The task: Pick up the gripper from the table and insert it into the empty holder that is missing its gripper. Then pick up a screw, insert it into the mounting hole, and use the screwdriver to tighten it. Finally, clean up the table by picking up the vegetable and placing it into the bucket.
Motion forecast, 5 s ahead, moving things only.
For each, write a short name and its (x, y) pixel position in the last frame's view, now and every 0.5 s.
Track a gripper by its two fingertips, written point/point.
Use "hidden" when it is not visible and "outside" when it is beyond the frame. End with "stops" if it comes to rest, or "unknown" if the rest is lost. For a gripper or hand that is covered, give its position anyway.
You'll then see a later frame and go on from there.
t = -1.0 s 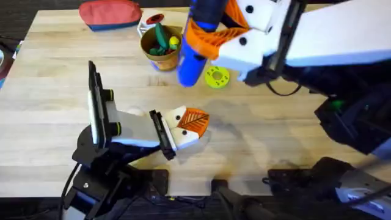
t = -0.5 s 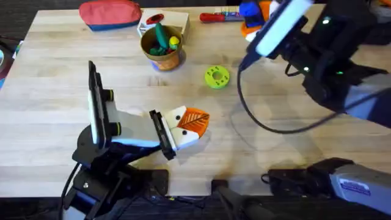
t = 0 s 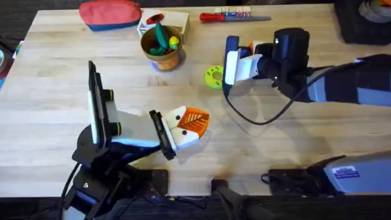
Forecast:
green toy asparagus bundle: hidden hidden hidden hidden (141, 133) (141, 133) (141, 133) (141, 133) (141, 133) (140, 90) hidden
left gripper: (208, 114)/(210, 116) (204, 106)/(215, 125) (200, 99)/(218, 130) (187, 92)/(210, 116) (155, 89)/(180, 95) (166, 93)/(146, 110) (164, 106)/(129, 131) (162, 120)/(130, 147) (156, 129)/(138, 143) (148, 87)/(139, 93) (148, 41)/(141, 47)
right gripper: (250, 58)/(252, 46) (247, 52)/(265, 40) (245, 41)/(279, 30) (249, 22)/(289, 14) (239, 26)/(278, 18) stops

